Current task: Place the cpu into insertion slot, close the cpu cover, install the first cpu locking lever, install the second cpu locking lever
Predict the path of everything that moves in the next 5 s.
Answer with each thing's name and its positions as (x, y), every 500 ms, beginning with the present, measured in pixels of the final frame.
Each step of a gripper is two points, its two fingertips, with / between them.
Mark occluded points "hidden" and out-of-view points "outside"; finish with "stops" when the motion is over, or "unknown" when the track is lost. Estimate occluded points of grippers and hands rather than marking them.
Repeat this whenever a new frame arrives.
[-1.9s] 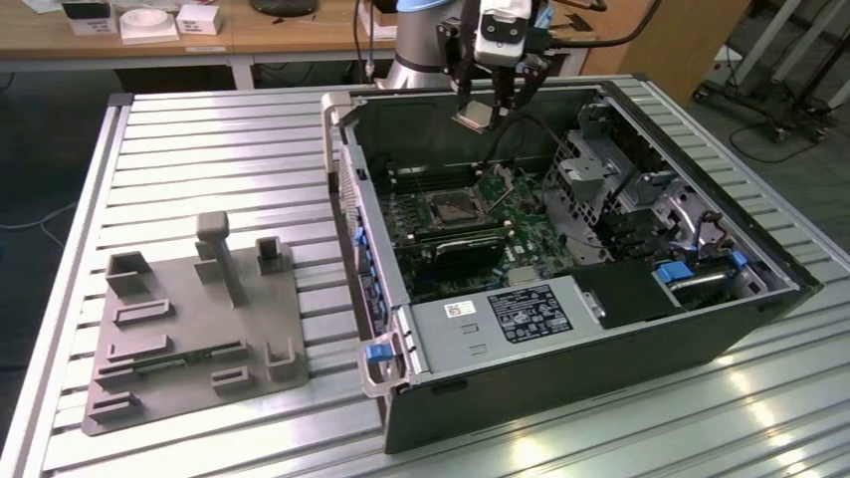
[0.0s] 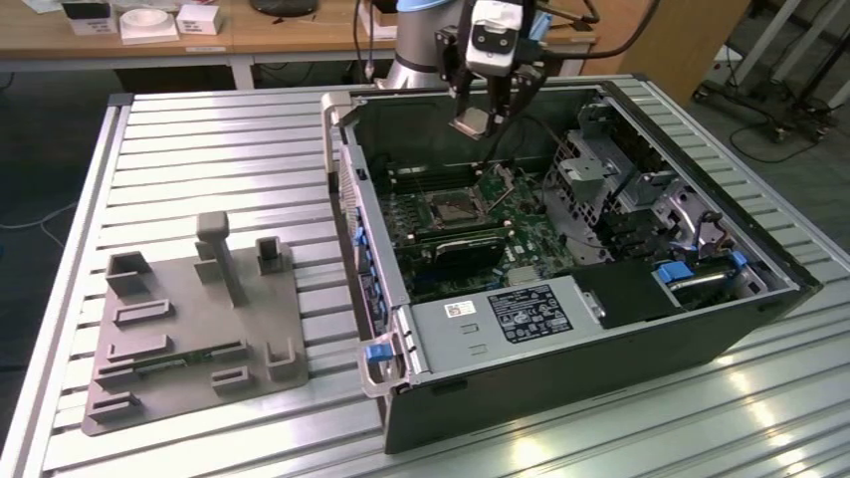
silver CPU chip: (473, 123) (471, 129) (469, 135) (468, 140) (466, 146) (464, 151) (463, 156) (462, 160) (461, 163) (460, 168) (460, 172)
gripper: (489, 141)/(463, 124) (486, 146)/(460, 130) (485, 152)/(460, 135) (483, 158)/(461, 140) (481, 164)/(461, 145) (479, 169)/(459, 150) (478, 173)/(459, 153) (477, 177)/(460, 157) (475, 181)/(459, 161) (472, 188)/(458, 167) (470, 192)/(458, 171)

